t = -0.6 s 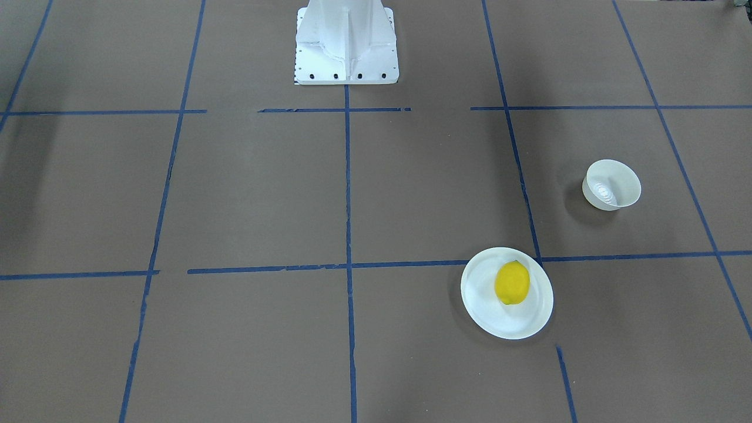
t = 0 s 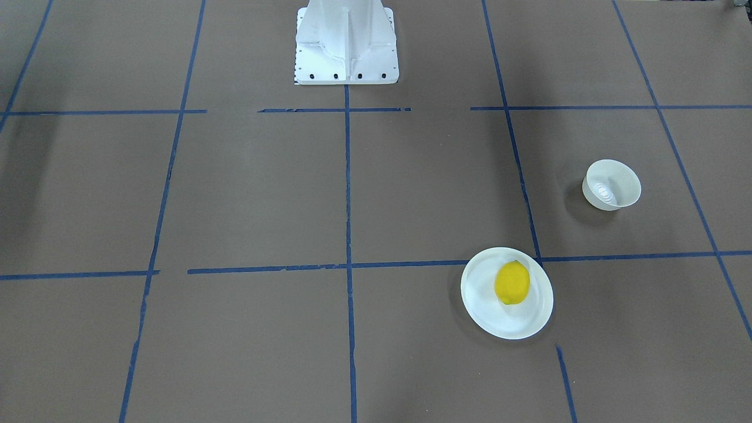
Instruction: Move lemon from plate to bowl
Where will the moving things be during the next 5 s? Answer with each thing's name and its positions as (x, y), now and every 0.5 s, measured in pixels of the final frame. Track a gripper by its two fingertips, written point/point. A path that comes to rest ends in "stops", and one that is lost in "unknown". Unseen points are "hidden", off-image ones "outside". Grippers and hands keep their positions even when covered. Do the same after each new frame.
yellow lemon: (511, 283) (511, 283) (511, 283) (511, 283) (511, 283) (511, 283) (512, 284) (512, 285) (533, 278) (574, 257) (632, 180)
robot's left gripper: outside outside outside/(747, 164) (646, 239)/(596, 224) (573, 281)/(526, 271) (539, 292)/(496, 286) (528, 289)/(486, 283) (521, 291)/(491, 287) (542, 291)/(510, 289) (591, 252)/(557, 254) (637, 187)/(604, 188)

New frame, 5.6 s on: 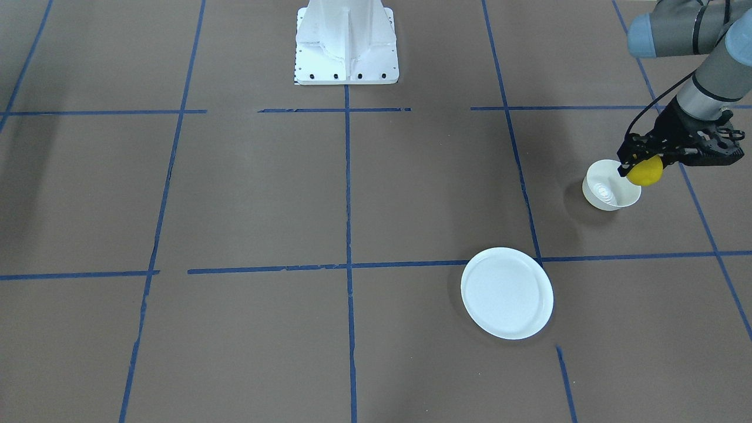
yellow lemon: (645, 169) (638, 178) (627, 183) (617, 186) stops
robot's left gripper: (648, 178)/(620, 179) (639, 183)/(612, 184) (629, 182)/(603, 183) (634, 180)/(599, 181) (634, 177)/(597, 177) (677, 172)/(637, 170) outside/(738, 146) outside stops

